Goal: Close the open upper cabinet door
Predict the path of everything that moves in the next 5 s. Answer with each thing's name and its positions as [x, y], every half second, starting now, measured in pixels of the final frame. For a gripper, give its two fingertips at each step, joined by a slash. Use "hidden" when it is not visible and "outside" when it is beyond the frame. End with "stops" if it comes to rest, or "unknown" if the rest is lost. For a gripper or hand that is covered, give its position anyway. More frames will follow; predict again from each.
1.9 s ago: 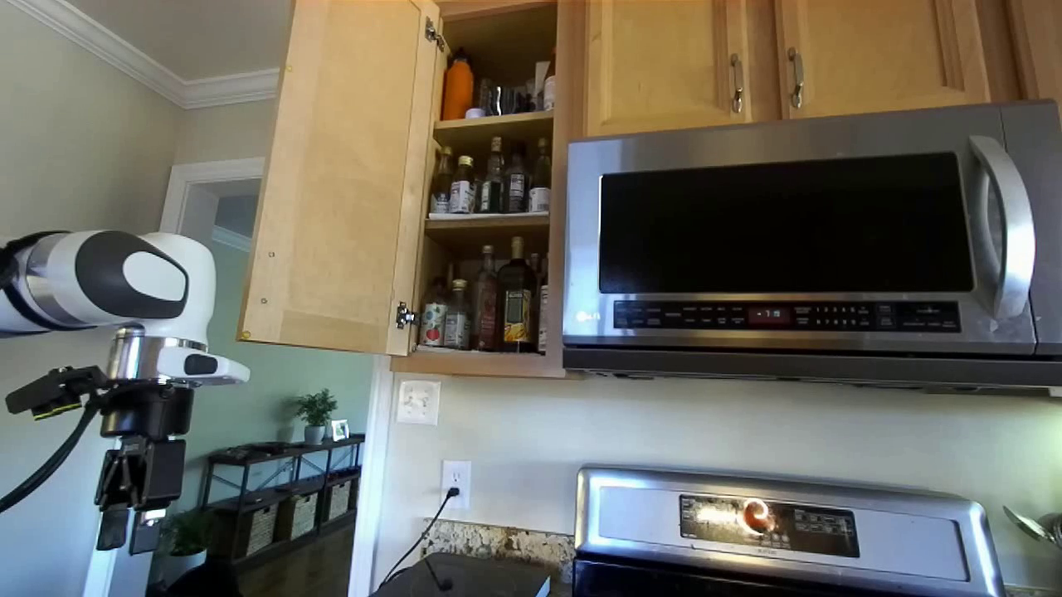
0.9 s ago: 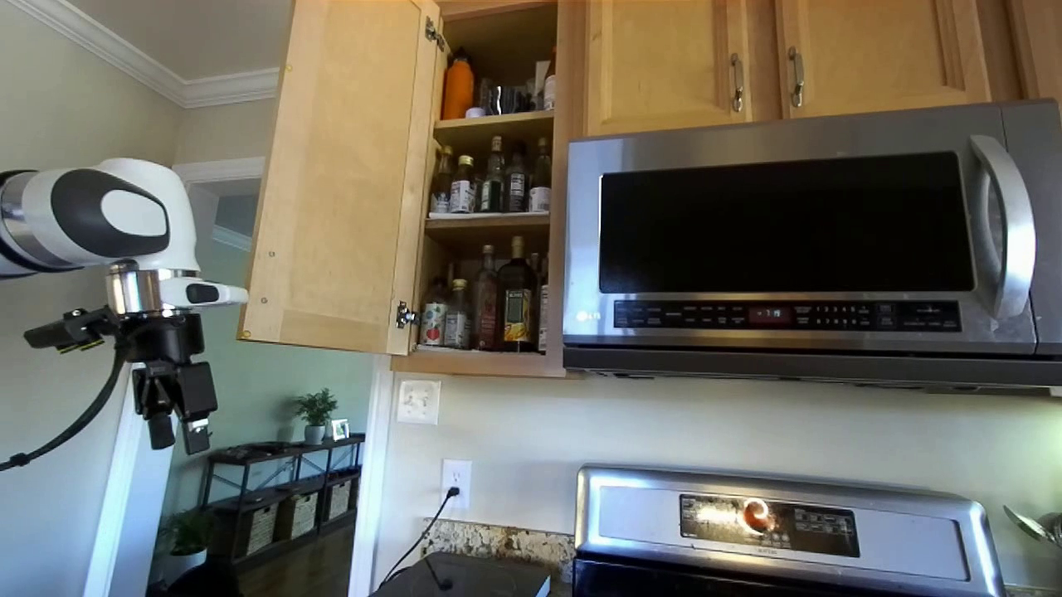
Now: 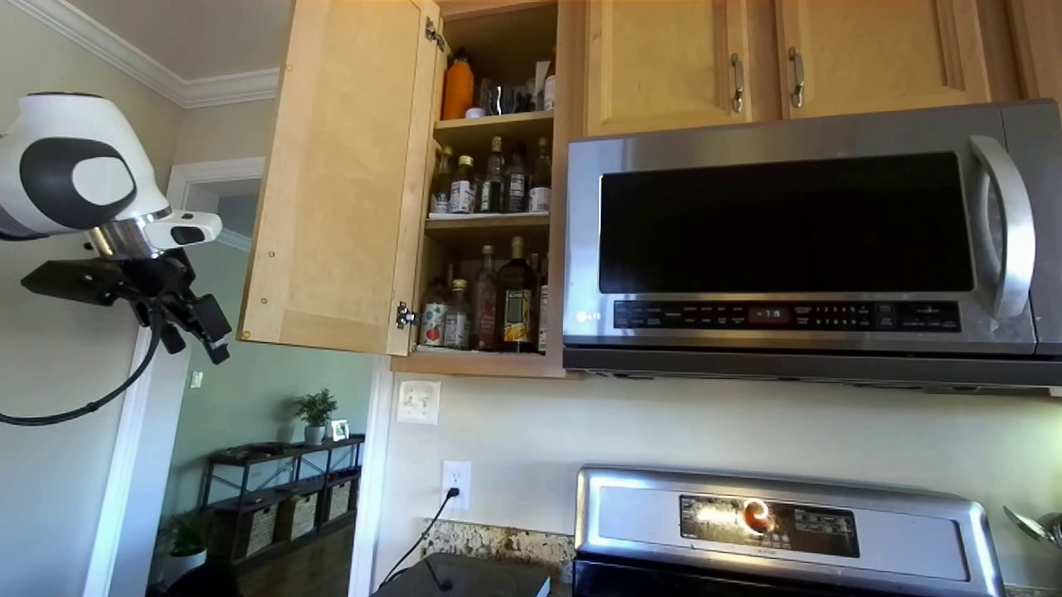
wooden cabinet door: [345, 163] [345, 163] [345, 163] [345, 163] [349, 162] [368, 161] [400, 159] stops
gripper: [222, 359]/[181, 350] [212, 338]/[169, 332] [232, 319]/[191, 318] [272, 317]/[236, 317] [280, 317]/[243, 319] [314, 309]/[282, 315] [388, 296]/[363, 305] [352, 326]/[323, 350] [298, 334]/[267, 350] [310, 292]/[300, 295] [346, 281]/[344, 282]

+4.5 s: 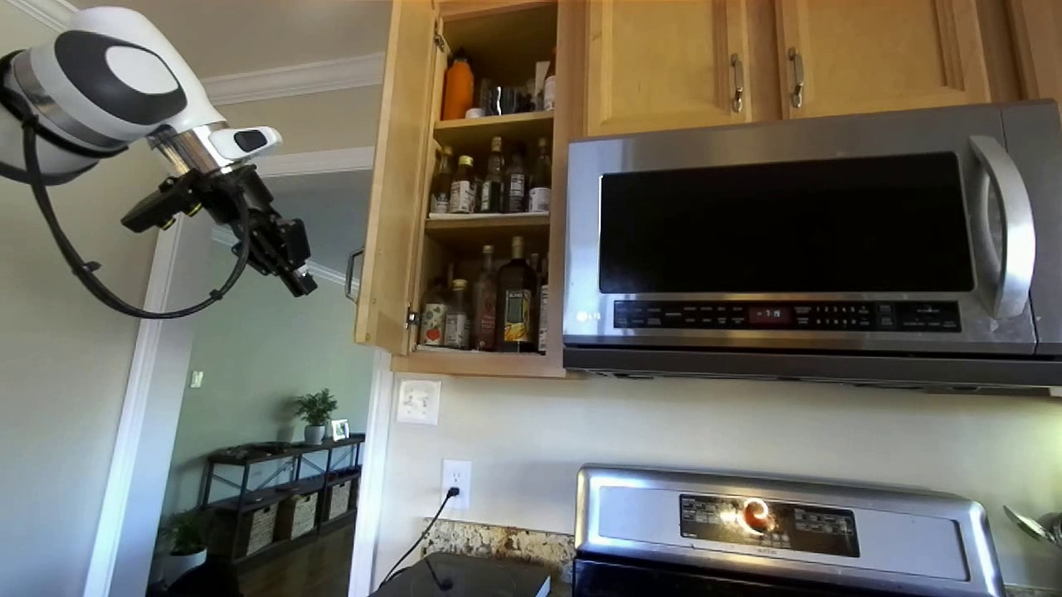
wooden cabinet door: [398, 159] [398, 159] [420, 161] [441, 163] [431, 161] [424, 161] [429, 161] [435, 162] [449, 165] [470, 169] [481, 173]
gripper: [312, 290]/[304, 292] [349, 281]/[347, 282] [384, 277]/[382, 277] [445, 283]/[443, 284] [429, 331]/[428, 332] [351, 338]/[333, 346] [370, 292]/[336, 307] [409, 285]/[373, 297] [456, 284]/[421, 295] [505, 296]/[471, 305] [510, 319]/[477, 324]

